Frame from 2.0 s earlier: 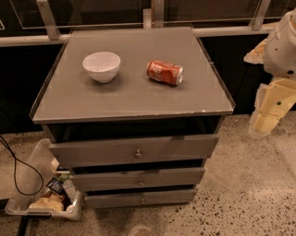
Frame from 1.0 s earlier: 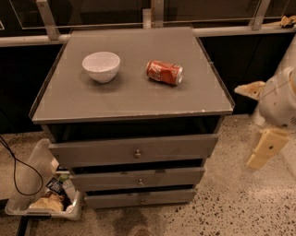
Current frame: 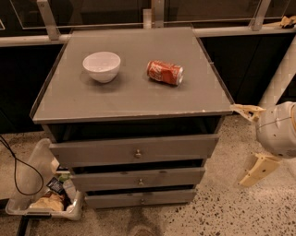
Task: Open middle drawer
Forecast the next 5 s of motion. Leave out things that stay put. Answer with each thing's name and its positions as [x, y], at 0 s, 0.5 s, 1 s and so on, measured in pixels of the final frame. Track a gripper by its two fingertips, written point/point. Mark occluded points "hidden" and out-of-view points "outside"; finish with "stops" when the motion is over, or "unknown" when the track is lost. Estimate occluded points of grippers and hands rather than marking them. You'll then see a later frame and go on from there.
robot gripper: [231, 107]/[240, 185] [217, 119]/[225, 193] [202, 135]/[205, 204] [194, 151]/[192, 215] [188, 160]/[180, 221] [187, 159]/[180, 219] [189, 156]/[179, 212] [194, 151]/[180, 200] [191, 154]/[179, 202] [188, 157]/[177, 207] [186, 158]/[175, 209]

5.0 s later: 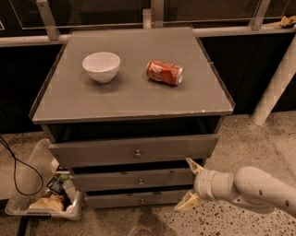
robot gripper: [186, 158]/[175, 209] [185, 162]/[177, 212] [183, 164]/[176, 212] [181, 162]/[174, 209] [178, 160]/[171, 204] [178, 159]/[170, 200] [178, 159]/[169, 198] [177, 159]/[169, 197] [176, 160]/[166, 192] [170, 164]/[166, 183] [168, 169]/[166, 182]

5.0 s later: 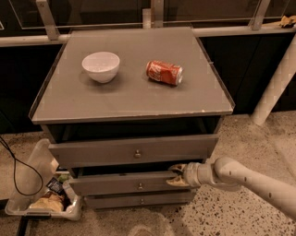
gray drawer with metal knob: [137, 180] [137, 180] [137, 181] [137, 181] [137, 182] [137, 183] [137, 185] [137, 186] stops
robot gripper: [168, 169]/[166, 182] [169, 170]/[167, 183] [169, 171]/[167, 184] [169, 171]/[167, 184] [168, 171]/[166, 184] [169, 173]/[167, 186] [169, 176]/[168, 189] [170, 177]/[168, 190] [170, 179]/[169, 191] stops

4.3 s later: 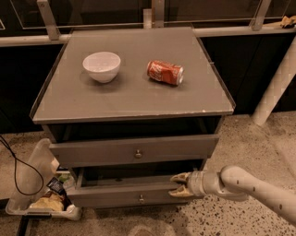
gray drawer with metal knob: [136, 187] [136, 187] [136, 188] [136, 189] [136, 190] [136, 192] [136, 193] [136, 193] [136, 194] [136, 195] [136, 197]
robot gripper: [170, 180]/[169, 193] [171, 179]/[169, 193] [172, 178]/[169, 194] [172, 180]/[170, 196] [172, 185]/[171, 200] [172, 191]/[172, 205] [173, 193]/[172, 207] [173, 192]/[172, 206] [175, 189]/[176, 219] [176, 188]/[176, 225] [174, 200]/[174, 215]

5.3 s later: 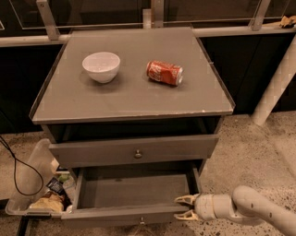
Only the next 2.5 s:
robot gripper: [174, 200]/[174, 215] [175, 202]/[175, 217] [176, 204]/[176, 218] [176, 204]/[176, 218] [176, 203]/[176, 222] [176, 202]/[177, 227]

